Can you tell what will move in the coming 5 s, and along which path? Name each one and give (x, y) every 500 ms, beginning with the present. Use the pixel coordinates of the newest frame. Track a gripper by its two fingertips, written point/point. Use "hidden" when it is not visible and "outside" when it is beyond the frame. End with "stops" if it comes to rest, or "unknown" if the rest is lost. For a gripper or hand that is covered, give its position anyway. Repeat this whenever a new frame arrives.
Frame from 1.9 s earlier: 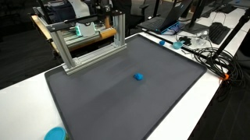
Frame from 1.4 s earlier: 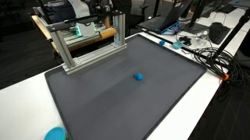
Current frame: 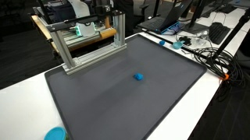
gripper: (101, 5)/(114, 2) (100, 6)/(113, 3) (98, 8)/(111, 5) (98, 9)/(111, 6) (98, 8)/(111, 7) (99, 9)/(112, 7) (99, 10)/(112, 8) (99, 9)/(112, 8) (99, 9)/(112, 7) (100, 10)/(112, 8) (102, 11)/(110, 10)

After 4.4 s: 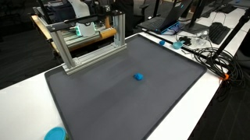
gripper: (100, 9)/(112, 8) (102, 11)/(110, 10) (102, 11)/(110, 10) (102, 11)/(110, 10) (102, 11)/(109, 10) (103, 11)/(111, 10) (103, 11)/(111, 11) (101, 11)/(109, 10) (97, 11)/(108, 10) stops

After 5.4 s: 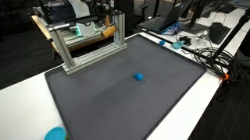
wooden roller with handle: (108, 27) (108, 26) (108, 27) (109, 27) (122, 30) (130, 37) (133, 39) (138, 47) (141, 61) (138, 63) (133, 59)
gripper: (101, 10)/(107, 9) (101, 10)/(106, 8) (101, 11)/(106, 9) (103, 10)/(108, 8) (117, 10)/(123, 9) (127, 17)/(135, 16) (131, 20)/(139, 19) (136, 25)/(143, 23) (139, 46)/(145, 42) (137, 47)/(144, 44) (129, 40)/(137, 38)

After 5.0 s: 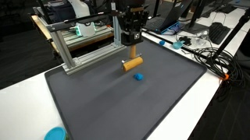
wooden roller with handle: (133, 59) (131, 61) (132, 63) (134, 62) (137, 63) (141, 64) (141, 67) (139, 67) stops
gripper: (129, 40)/(137, 38) (128, 43)/(136, 41) (130, 46)/(137, 44) (132, 46)/(139, 44) (134, 46)/(142, 44) (139, 48)/(146, 45) (139, 51)/(146, 48) (137, 51)/(144, 48) (137, 51)/(144, 49) (137, 53)/(144, 50) (139, 53)/(146, 50)

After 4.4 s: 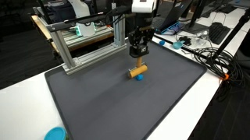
wooden roller with handle: (138, 68) (139, 69) (140, 69) (141, 70) (141, 70) (140, 70) (140, 71) (141, 71) (141, 71) stops
gripper: (137, 52)/(144, 50) (139, 52)/(146, 50) (139, 54)/(146, 51) (139, 54)/(146, 52) (138, 55)/(145, 53) (138, 55)/(145, 53) (138, 55)/(145, 53) (139, 56)/(146, 54) (139, 56)/(146, 54) (139, 57)/(147, 54) (140, 58)/(148, 55)

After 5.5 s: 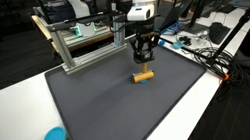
wooden roller with handle: (144, 73) (146, 76) (148, 78) (146, 69) (145, 71) (145, 73) (143, 72) (141, 71) (139, 71) (138, 70) (136, 69)
gripper: (141, 58)/(149, 56) (142, 60)/(150, 58) (144, 64)/(152, 61) (141, 53)/(148, 49) (144, 60)/(151, 56) (143, 58)/(149, 55) (140, 57)/(146, 54) (139, 57)/(146, 54) (138, 57)/(145, 54) (137, 57)/(143, 54) (134, 56)/(141, 53)

